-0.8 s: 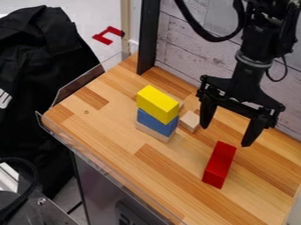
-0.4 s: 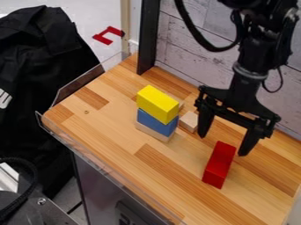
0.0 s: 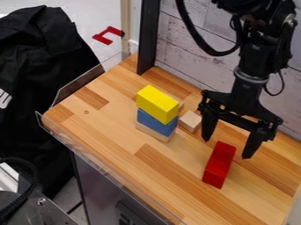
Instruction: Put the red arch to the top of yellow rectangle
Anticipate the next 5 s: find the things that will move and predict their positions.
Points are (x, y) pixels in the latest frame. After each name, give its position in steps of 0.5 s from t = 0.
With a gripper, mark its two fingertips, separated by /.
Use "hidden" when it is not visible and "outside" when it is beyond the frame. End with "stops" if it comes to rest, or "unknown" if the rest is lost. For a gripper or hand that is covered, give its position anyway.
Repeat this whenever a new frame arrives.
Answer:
red block: (219, 164) (219, 164) (219, 164) (219, 165) (218, 165) (212, 136) (203, 96) (190, 82) (175, 77) (165, 81) (164, 84)
black robot gripper: (206, 140)/(245, 158) (206, 149)/(245, 165) (206, 157)/(245, 173) (205, 163)/(241, 176) (203, 167)/(233, 177) (197, 141)/(226, 147) (187, 105)/(218, 105) (177, 93)/(206, 87) (166, 89)/(192, 78) (159, 94)/(182, 80) (165, 97)/(182, 81)

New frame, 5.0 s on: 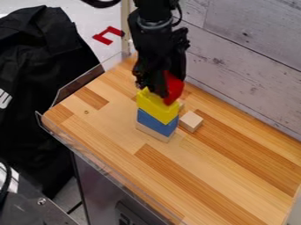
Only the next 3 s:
red block: (164, 84) (166, 87) (168, 89) (169, 92) (163, 92) stops
black robot gripper: (165, 97)/(182, 81) (167, 100)/(184, 83) (170, 103)/(186, 85) (170, 105)/(186, 87) (164, 106)/(180, 88) (162, 105)/(180, 86) (162, 105)/(181, 85)

